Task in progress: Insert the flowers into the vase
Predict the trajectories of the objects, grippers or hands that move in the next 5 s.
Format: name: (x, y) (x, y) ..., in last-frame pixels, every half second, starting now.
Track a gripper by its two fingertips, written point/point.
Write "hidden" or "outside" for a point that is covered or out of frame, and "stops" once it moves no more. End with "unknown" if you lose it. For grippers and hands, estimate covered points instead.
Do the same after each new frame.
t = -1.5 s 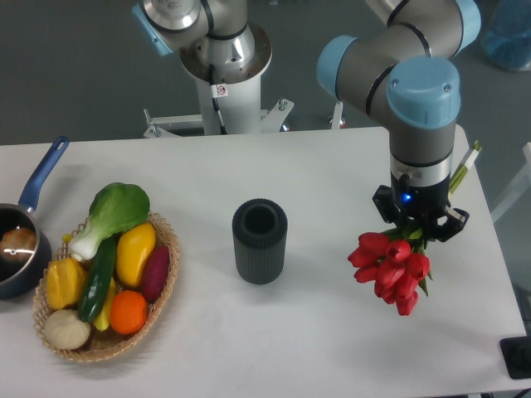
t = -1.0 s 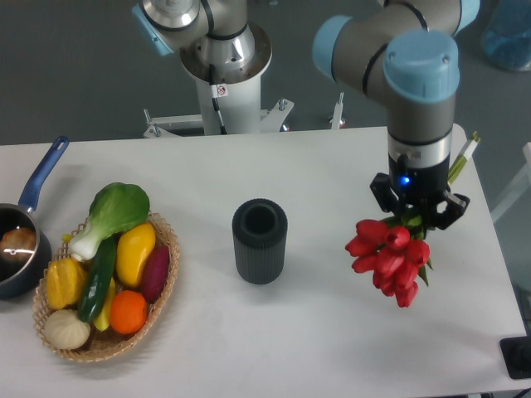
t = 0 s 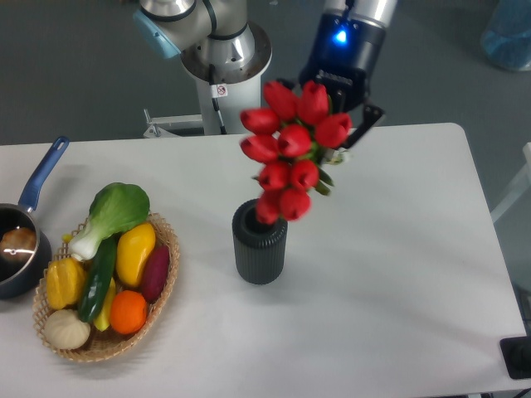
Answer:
red tulip bouquet: (298, 150) (282, 132) (267, 114) (280, 114) (286, 123) (285, 135) (284, 147) (284, 159) (282, 168) (279, 176) (275, 187)
gripper: (302, 166)/(300, 166) (252, 157)/(248, 155) (265, 156)/(259, 153) (268, 154)/(263, 150) (271, 159)/(266, 155) (279, 174)/(274, 170) (273, 183)/(269, 179) (271, 186)/(266, 182) (271, 194)/(267, 190) (267, 200)/(262, 196) (267, 206)/(262, 202)

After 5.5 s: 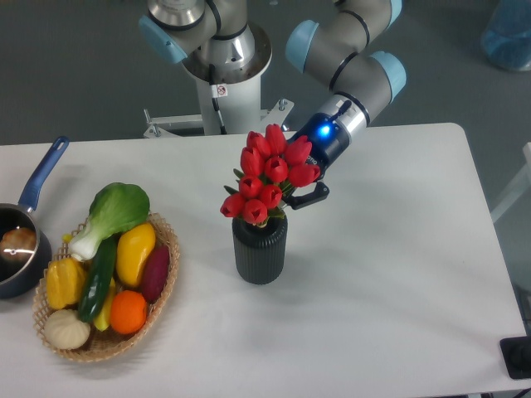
red tulip bouquet: (269, 194) (266, 199) (264, 203) (264, 207) (263, 207) (263, 208) (271, 211) (265, 206) stops
gripper: (261, 211)/(256, 207) (260, 216)/(256, 212) (260, 219)/(255, 215) (270, 226)/(255, 214) (285, 231)/(247, 199) (282, 228)/(244, 195) (305, 225)/(263, 194) (292, 207)/(251, 177) (286, 204)/(246, 175) (309, 197)/(267, 171) (350, 174)/(304, 155)

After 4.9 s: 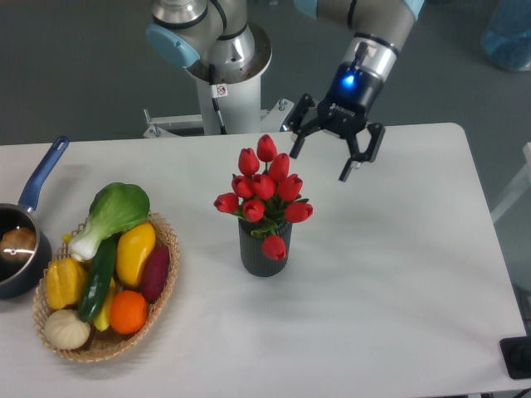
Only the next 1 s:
gripper: (342, 177)/(296, 157) (405, 162)/(356, 147) (448, 168)/(401, 152)

